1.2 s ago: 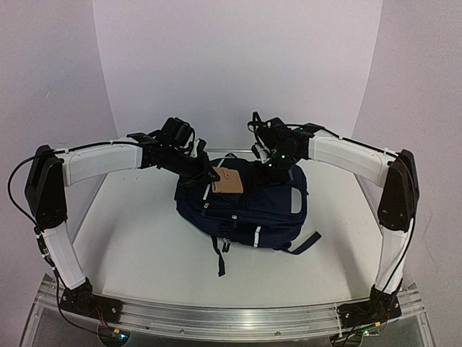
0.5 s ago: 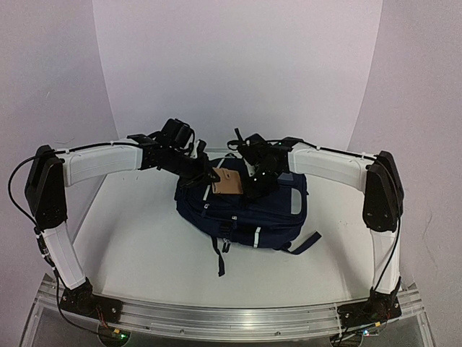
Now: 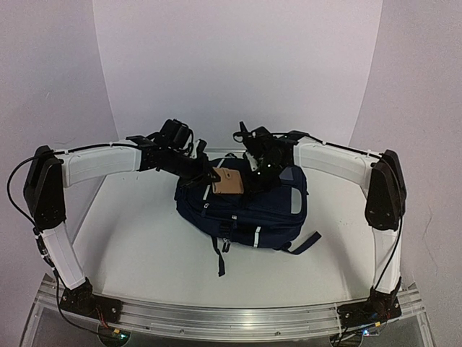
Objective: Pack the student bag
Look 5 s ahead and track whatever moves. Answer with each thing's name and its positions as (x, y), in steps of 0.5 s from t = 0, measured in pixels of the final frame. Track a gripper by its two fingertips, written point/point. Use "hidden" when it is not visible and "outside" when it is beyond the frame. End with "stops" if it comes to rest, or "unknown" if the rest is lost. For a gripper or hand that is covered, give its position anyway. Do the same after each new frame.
tan leather wallet: (228, 181) (234, 190) (242, 190) (247, 191) (252, 192) (253, 194) (257, 195) hidden hidden hidden hidden
robot's left gripper: (216, 182)/(219, 181) (224, 191)/(227, 189) (236, 191)/(238, 189) (241, 191)/(243, 189) (249, 192)/(251, 190) (242, 194)/(249, 189) (241, 193)/(242, 192) (255, 195)/(256, 194) (258, 198)/(265, 192) (236, 185)/(251, 178) (214, 198)/(230, 190)
robot's right gripper: (252, 192)/(252, 192) (255, 185)/(255, 185) (256, 185)/(256, 185) (257, 185)/(257, 185) (257, 184)/(257, 184) (256, 184)/(256, 184) (256, 184)/(256, 184) (256, 183)/(256, 183) (258, 181)/(258, 181) (255, 167)/(271, 169) (258, 184)/(265, 186)

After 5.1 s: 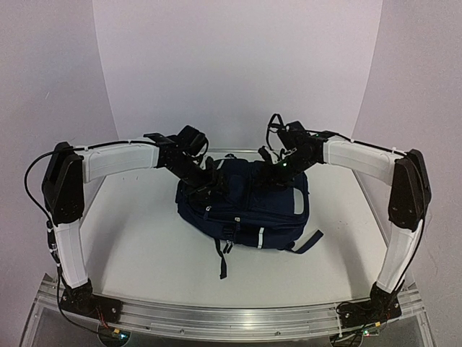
robot's left gripper: (212, 201)/(228, 193) (230, 184)/(236, 181) (247, 183)/(247, 182) (262, 191)/(263, 190) (261, 196)/(280, 189) (225, 165)/(245, 154) (200, 155)/(223, 147) (186, 188)/(208, 181) (188, 204)/(213, 197) (187, 195)/(208, 185) (215, 208)/(238, 198)
robot's right gripper: (253, 189)/(260, 190) (248, 194)/(256, 196) (275, 165)/(288, 171) (305, 179)/(322, 185) (306, 190)/(322, 199) (299, 195)/(314, 203) (285, 221)/(302, 228) (285, 204)/(301, 210) (282, 160)/(299, 165) (277, 192)/(294, 199) (284, 200)/(302, 205)

